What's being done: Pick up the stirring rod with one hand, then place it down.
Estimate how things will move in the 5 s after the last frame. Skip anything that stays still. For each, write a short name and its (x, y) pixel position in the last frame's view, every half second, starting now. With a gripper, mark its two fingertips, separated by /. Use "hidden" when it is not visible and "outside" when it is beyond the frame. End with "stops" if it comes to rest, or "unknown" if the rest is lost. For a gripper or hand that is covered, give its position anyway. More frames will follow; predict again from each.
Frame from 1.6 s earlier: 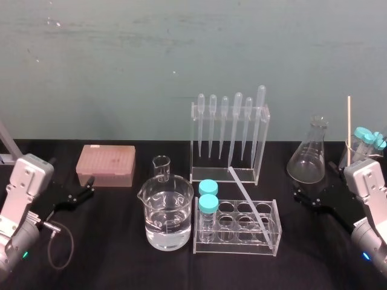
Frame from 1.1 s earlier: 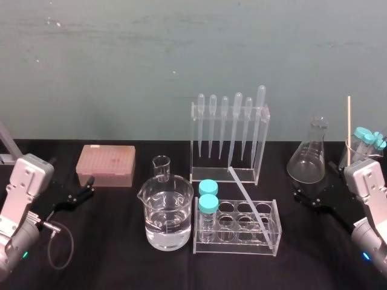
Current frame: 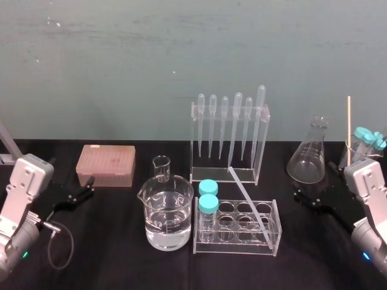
translucent white stirring rod: (251, 208) (251, 208) (251, 208) (251, 208) (251, 208) (251, 208) (251, 208) (251, 208) (252, 207) (253, 207) (256, 190)
robot's right gripper: (294, 181)/(327, 164) (294, 181)/(327, 164) (295, 179)/(329, 163) (283, 137)/(320, 116) (225, 171)/(252, 142) (224, 181)/(248, 157) (220, 190)/(243, 169) (221, 189)/(242, 170) (226, 184)/(237, 174) (233, 181)/(235, 179) (236, 171)/(238, 169)

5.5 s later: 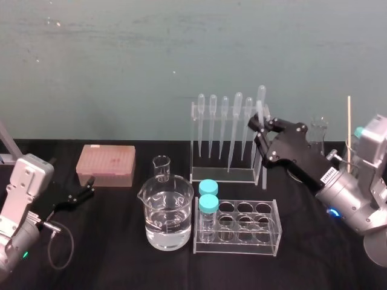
translucent white stirring rod: (262, 146) (267, 151) (267, 151) (267, 151) (267, 151) (267, 151) (267, 151) (267, 151) (269, 157) (270, 163) (268, 172)
robot's right gripper: (250, 118)/(253, 115) (259, 124)/(261, 122) (259, 125)/(262, 123) (259, 124)/(261, 122) (258, 124)/(261, 122) (258, 124)/(261, 122) (258, 124)/(261, 122) (258, 124)/(261, 122) (260, 125)/(262, 123) (260, 136)/(262, 134) (257, 143)/(260, 141)

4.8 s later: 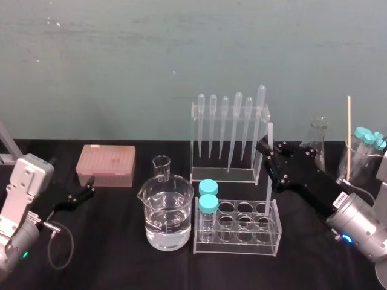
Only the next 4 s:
translucent white stirring rod: (269, 169) (267, 176) (259, 187) (257, 193) (256, 200) (255, 207) stops
robot's right gripper: (258, 141)/(261, 139) (255, 147)/(258, 145) (245, 160)/(247, 158) (237, 170)/(239, 168) (237, 170)/(239, 168) (234, 171)/(240, 165) (227, 176)/(244, 159) (227, 175)/(249, 153) (274, 144)/(304, 130)

